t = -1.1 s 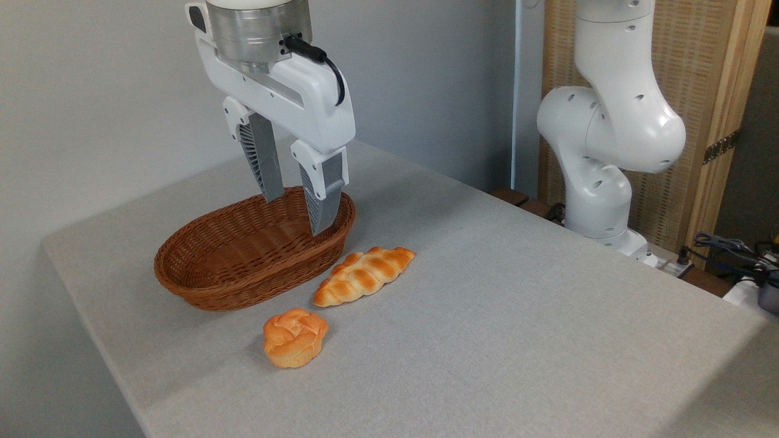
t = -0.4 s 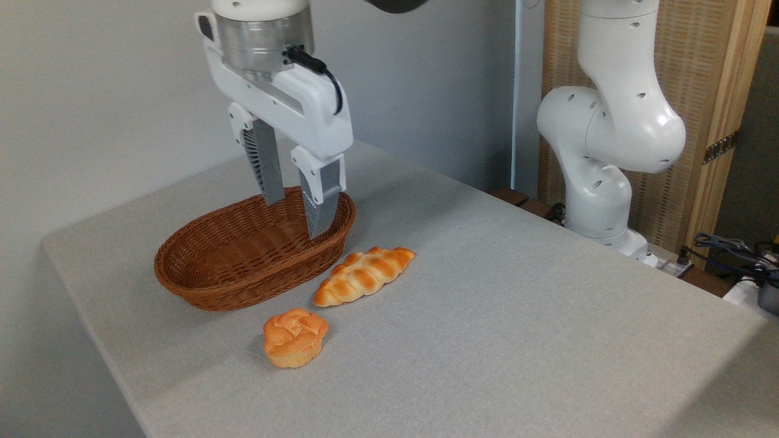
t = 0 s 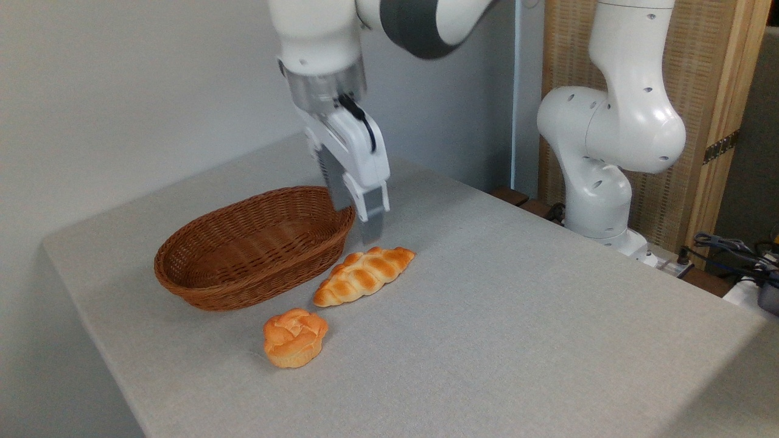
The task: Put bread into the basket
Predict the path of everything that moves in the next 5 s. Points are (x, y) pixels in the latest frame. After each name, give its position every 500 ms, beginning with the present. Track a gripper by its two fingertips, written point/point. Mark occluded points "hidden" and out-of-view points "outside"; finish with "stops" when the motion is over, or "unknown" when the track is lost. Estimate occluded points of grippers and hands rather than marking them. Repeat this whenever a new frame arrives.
long braided bread: (363, 275) (363, 275) (362, 275) (362, 275) (349, 265) (304, 244) (240, 234) (241, 246) (263, 259) stops
robot gripper: (343, 209)/(371, 241) (366, 240)/(383, 273) (368, 259)/(386, 292) (365, 265)/(380, 291) (355, 256)/(366, 274) (313, 234)/(323, 252) (248, 226)/(258, 242) (243, 221)/(260, 248) (243, 214)/(267, 247) (262, 201)/(293, 232) (281, 187)/(319, 218)

